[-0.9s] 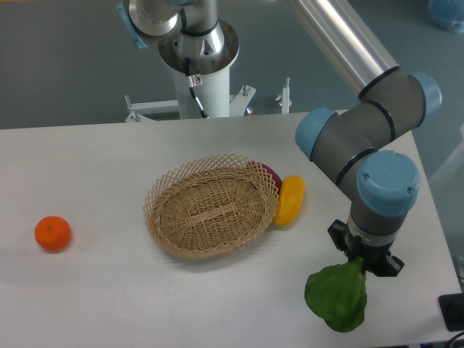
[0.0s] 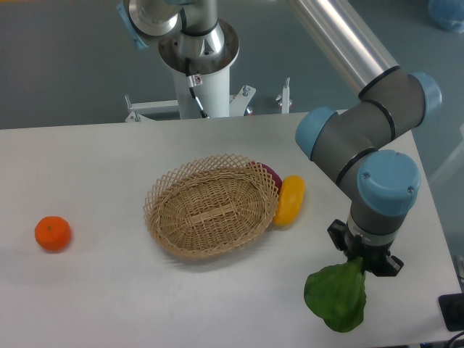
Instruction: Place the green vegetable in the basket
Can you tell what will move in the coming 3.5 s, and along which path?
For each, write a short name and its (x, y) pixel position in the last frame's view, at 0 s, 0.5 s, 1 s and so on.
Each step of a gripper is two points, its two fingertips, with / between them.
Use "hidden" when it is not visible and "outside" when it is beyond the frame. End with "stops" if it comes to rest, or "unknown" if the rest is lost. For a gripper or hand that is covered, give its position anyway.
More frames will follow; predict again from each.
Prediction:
green bok choy: (342, 289) (293, 267) (240, 243) (198, 221) (189, 215) (191, 218) stops
robot gripper: (365, 268)/(353, 259) (320, 249)/(308, 239) (270, 229)/(259, 218) (231, 210)/(219, 199) (221, 209)/(199, 187) (246, 226)/(213, 194) (297, 253)/(261, 220) (354, 270)/(314, 238)

